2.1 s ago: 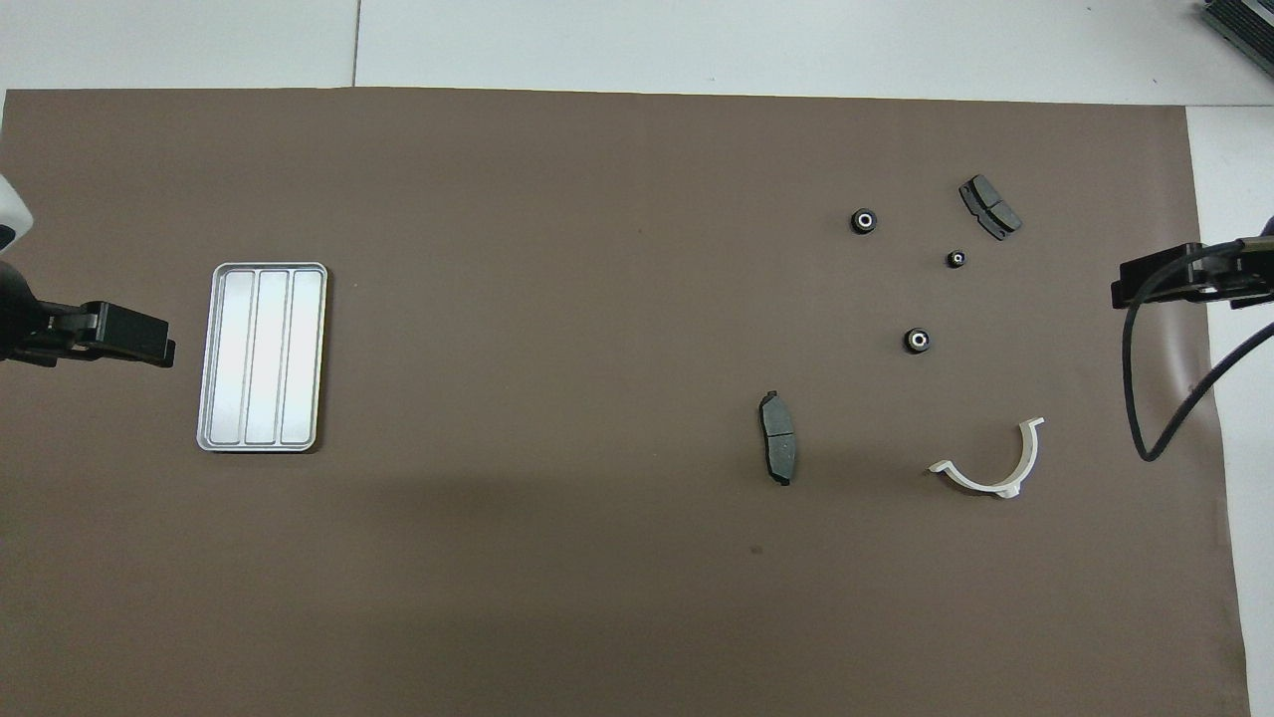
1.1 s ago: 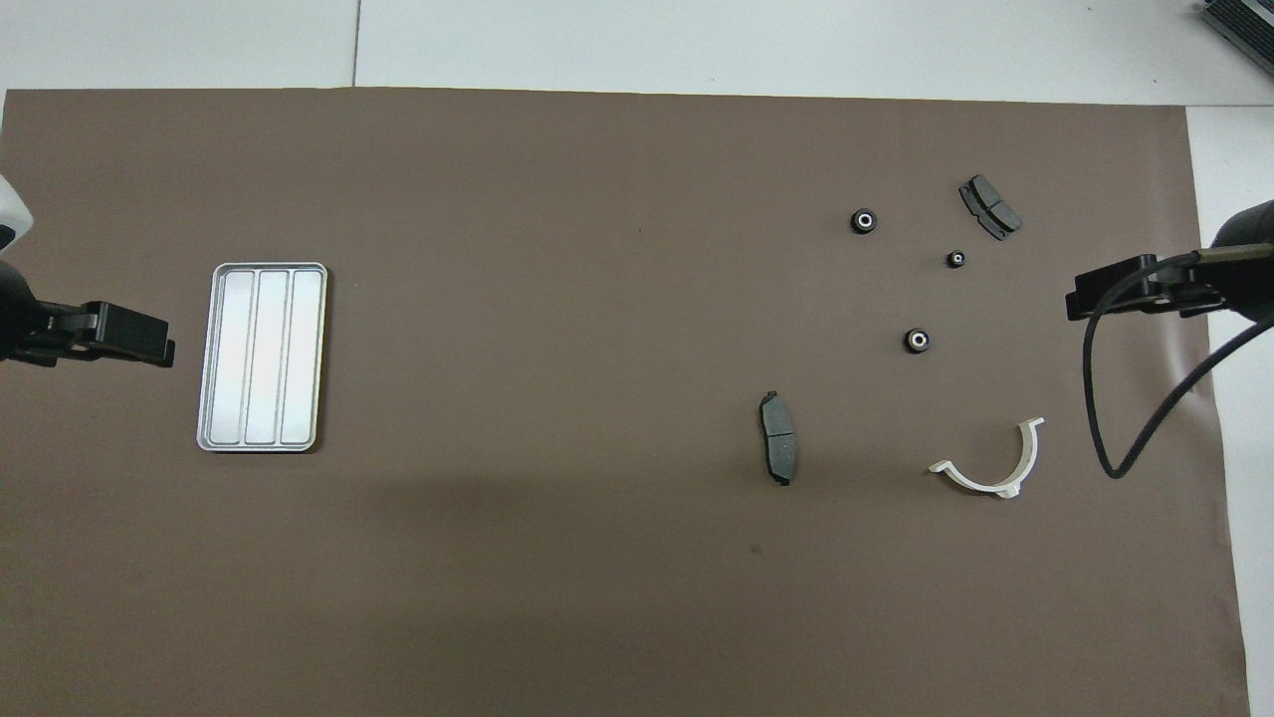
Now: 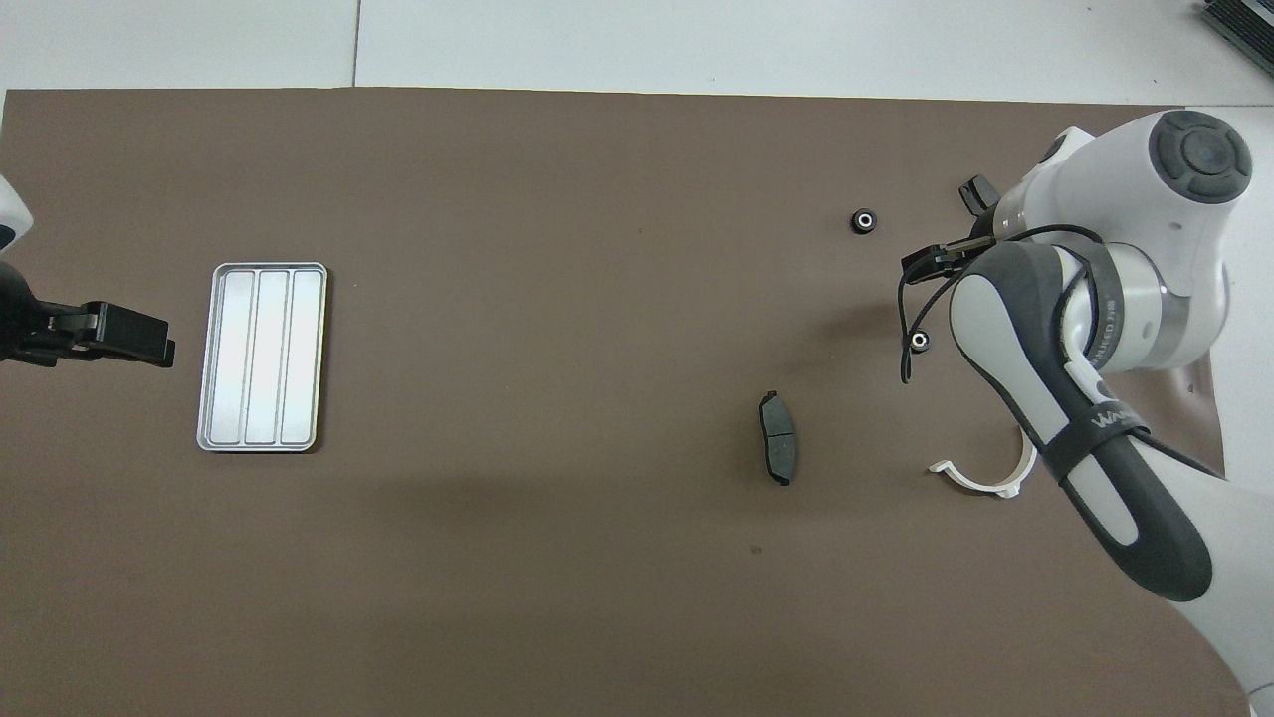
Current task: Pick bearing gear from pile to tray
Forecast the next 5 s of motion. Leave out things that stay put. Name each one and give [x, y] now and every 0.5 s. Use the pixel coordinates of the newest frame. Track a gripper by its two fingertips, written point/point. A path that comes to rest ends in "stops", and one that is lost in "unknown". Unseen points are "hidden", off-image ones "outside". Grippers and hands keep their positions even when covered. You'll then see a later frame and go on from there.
black bearing gear: [916, 341] hidden hidden hidden hidden hidden hidden hidden hidden hidden [535, 382]
robot's right gripper: [985, 263]/[914, 276] [954, 303]/[889, 316] [950, 332]/[888, 344] [932, 342]/[901, 348] [929, 342]/[905, 347] [883, 314]/[858, 322] [723, 326]/[696, 334] [598, 354]/[571, 361] [547, 381]/[511, 391] [600, 350]/[527, 365] [810, 230]/[735, 245]

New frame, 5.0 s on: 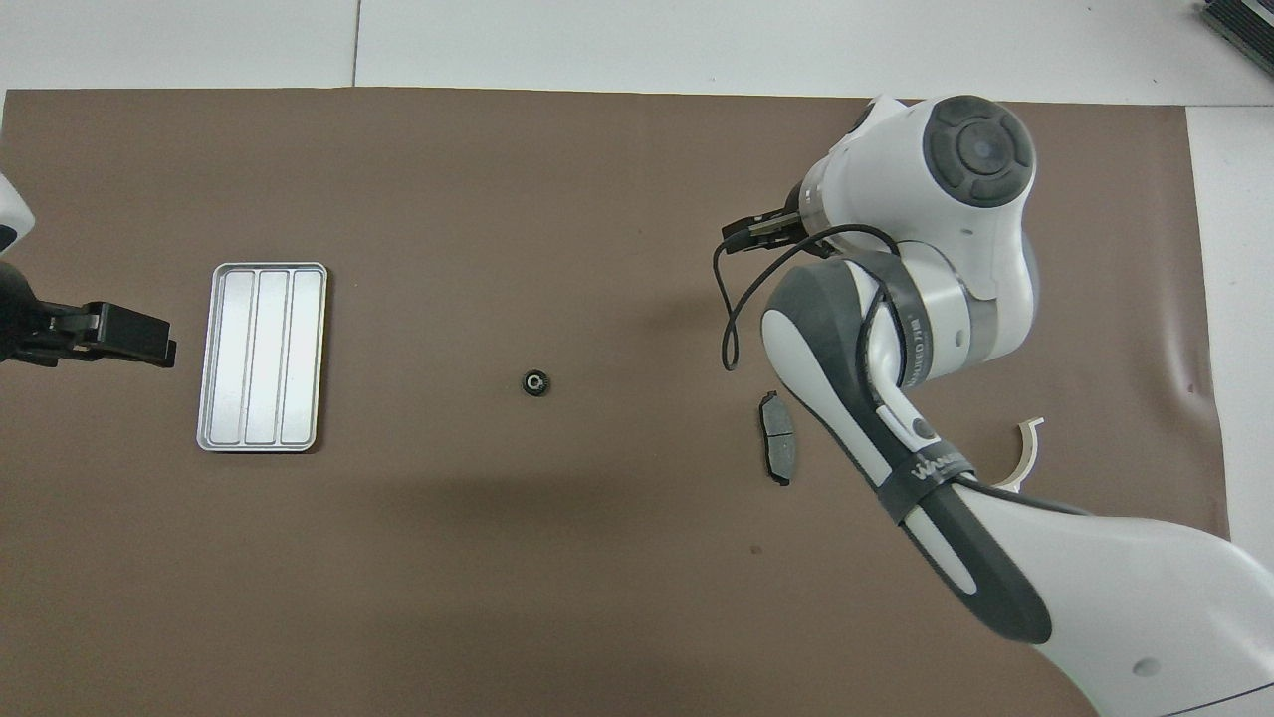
black bearing gear: [535, 382] [535, 382] [535, 382] hidden hidden hidden hidden [314, 345] [255, 372] [281, 391] [283, 392]
robot's left gripper: [169, 355]/[58, 355] [348, 345]/[252, 349] [500, 351]/[425, 371] [568, 375]/[502, 397] [564, 371]/[512, 391] [545, 371]/[521, 381] [488, 341]/[463, 351] [301, 325]/[273, 334] [278, 361]/[252, 371] [297, 369]/[236, 387] [278, 291]/[201, 311]
robot's right gripper: [819, 226]/[745, 242] [957, 207]/[886, 222] [1000, 234]/[935, 252] [978, 254]/[933, 267] [977, 260]/[948, 268] [976, 259]/[948, 266] [972, 258]/[951, 264] [969, 259]/[954, 263] [956, 250]/[940, 255] [812, 260]/[796, 267] [630, 316]/[613, 323]

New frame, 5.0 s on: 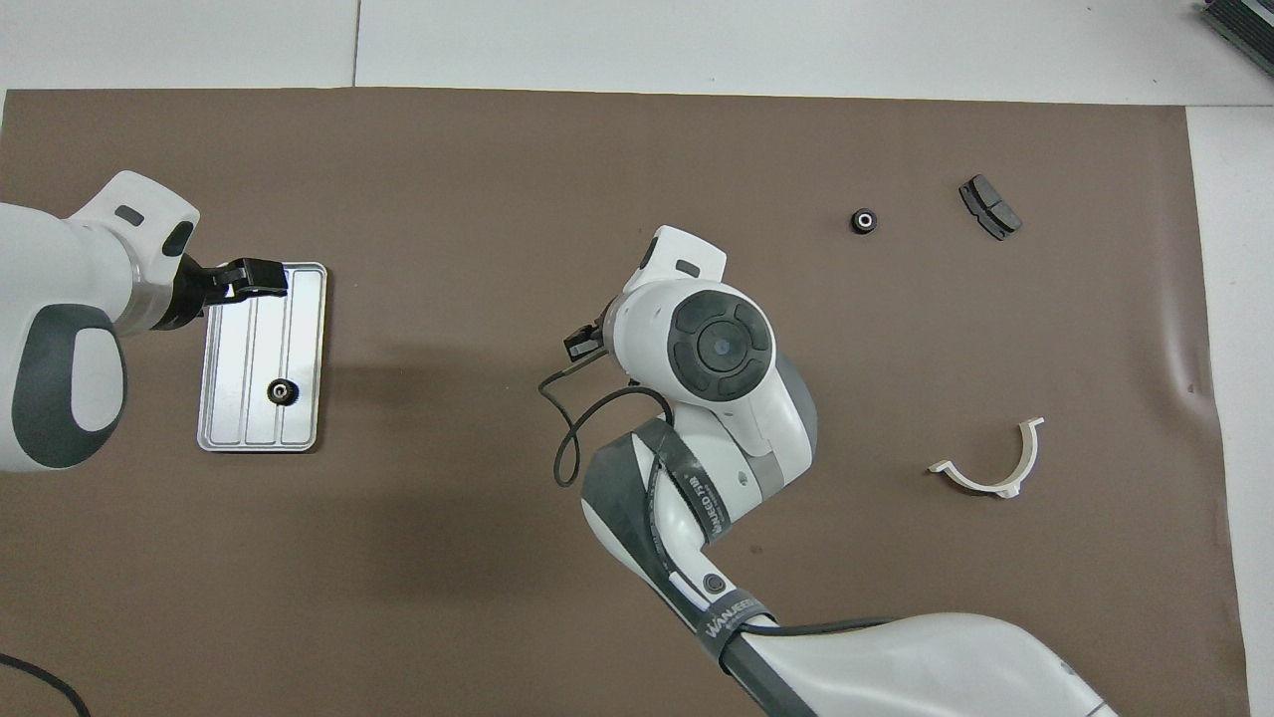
small black bearing gear: hidden hidden [547, 382] hidden hidden hidden hidden [305, 311] [259, 311] [263, 320] [267, 323]
black bearing gear: [862, 221] [862, 221] [862, 221] hidden [862, 221] [862, 221] [862, 221] [862, 221] [860, 219] [799, 221] [681, 266]
robot's left gripper: [279, 288]/[202, 307] [341, 293]/[263, 309] [453, 319]/[380, 345] [573, 361]/[511, 391] [569, 369]/[524, 390] [558, 375]/[530, 387] [548, 376]/[532, 384] [354, 311]/[336, 317] [245, 304]/[226, 307] [275, 317]/[254, 320] [288, 293]/[211, 300]
robot's right gripper: [623, 319]/[606, 326] [571, 356]/[541, 371] [652, 292]/[585, 320] [834, 182]/[767, 212] [891, 164]/[826, 186] [893, 172]/[833, 190] [900, 202]/[848, 216] [890, 207]/[848, 219] [877, 209]/[849, 217] [835, 210]/[813, 218] [672, 235]/[648, 243]

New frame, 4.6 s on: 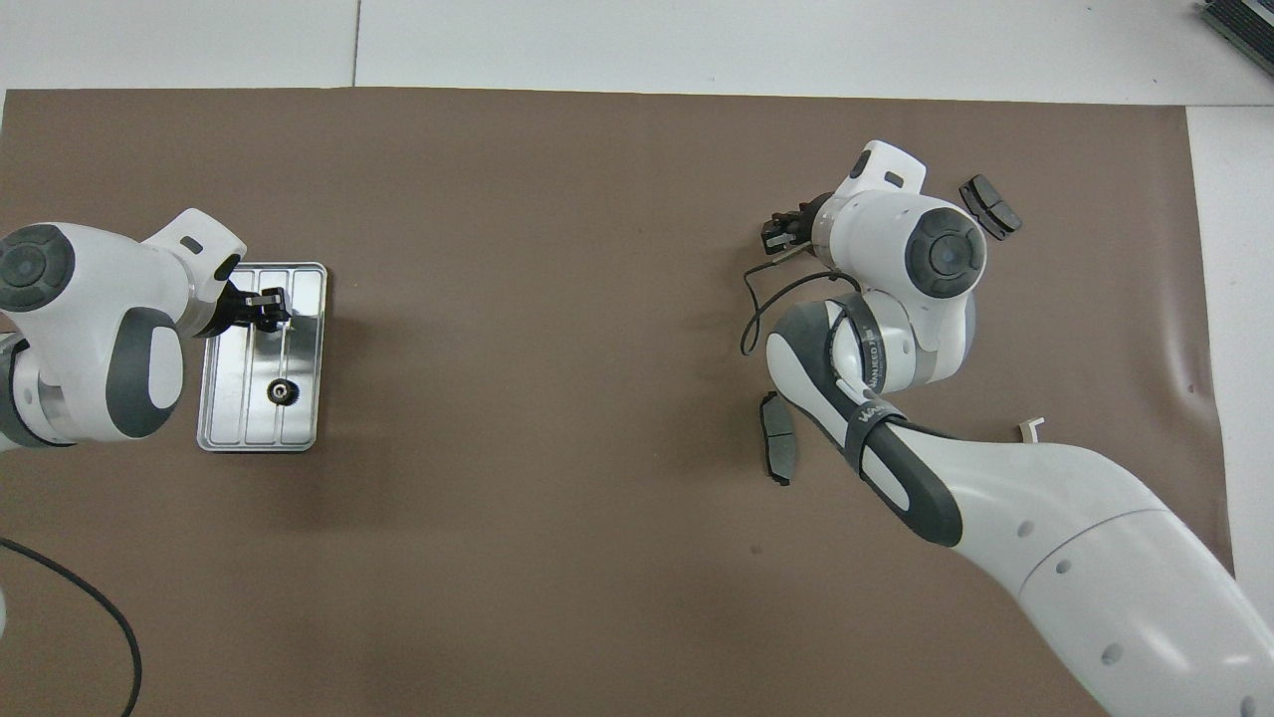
black bearing gear: [784, 221] [656, 277] [527, 332] [536, 342] hidden hidden hidden hidden [387, 306] [250, 339] [227, 369]
robot's left gripper: [281, 314]/[248, 319] [293, 293]/[213, 300] [361, 292]/[278, 306] [383, 288]/[302, 308] [540, 307]/[473, 337] [578, 338]/[517, 369] [560, 348]/[532, 363] [551, 345]/[532, 355] [384, 308]/[360, 317] [235, 339]/[211, 346] [230, 372]/[209, 378]
robot's right gripper: [806, 212]/[784, 221] [644, 248]/[620, 256] [552, 313]/[528, 326] [585, 299]/[525, 328] [769, 234]/[697, 254] [953, 255]/[870, 264] [1118, 311]/[1019, 310] [1188, 336]/[1084, 329] outside/[1203, 358] outside/[1206, 368] [1243, 357]/[1130, 354]

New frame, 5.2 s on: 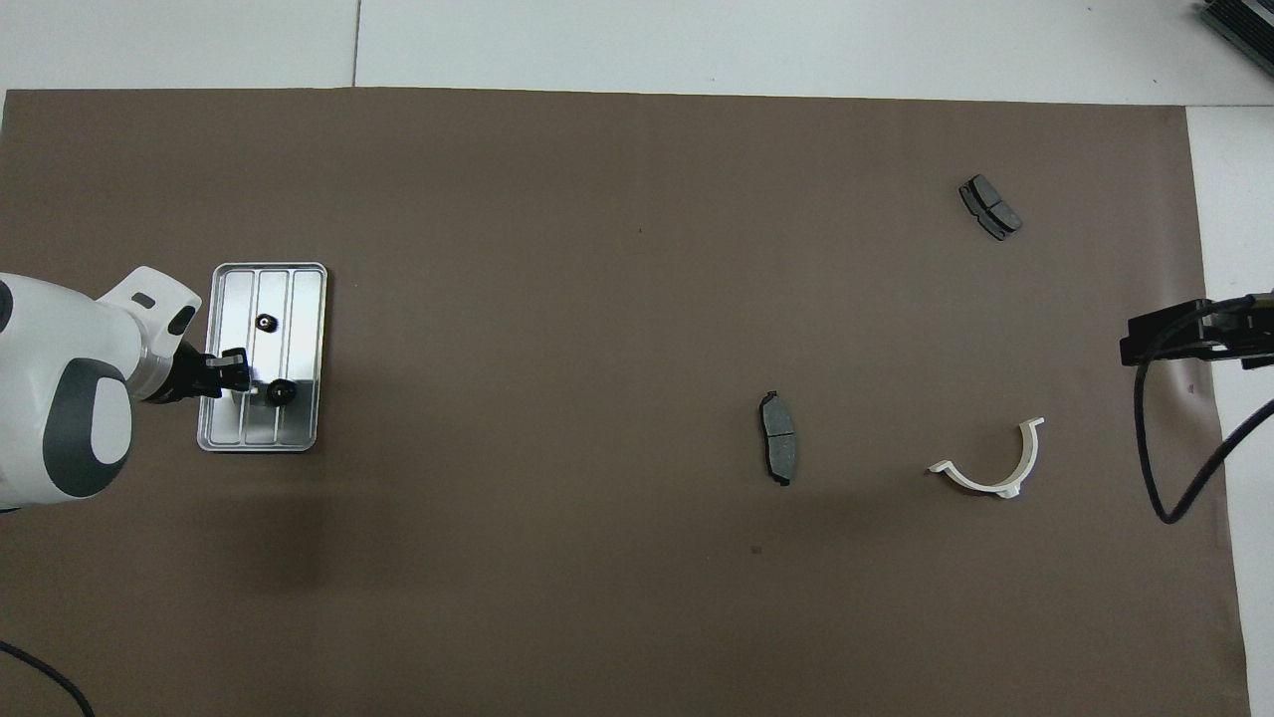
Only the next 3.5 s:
robot's left gripper: [241, 383]/[219, 389] [259, 369]/[189, 386] [249, 363]/[169, 355] [285, 378]/[198, 370] [208, 350]/[105, 346] [158, 351]/[45, 349] stops
robot's right gripper: [1242, 357]/[1129, 354] [1224, 355]/[1112, 355] [1216, 355]/[1103, 356] [1216, 355]/[1103, 356] [1217, 355]/[1105, 355] [1222, 355]/[1110, 355] [1227, 357]/[1117, 353] [1247, 350]/[1136, 343]

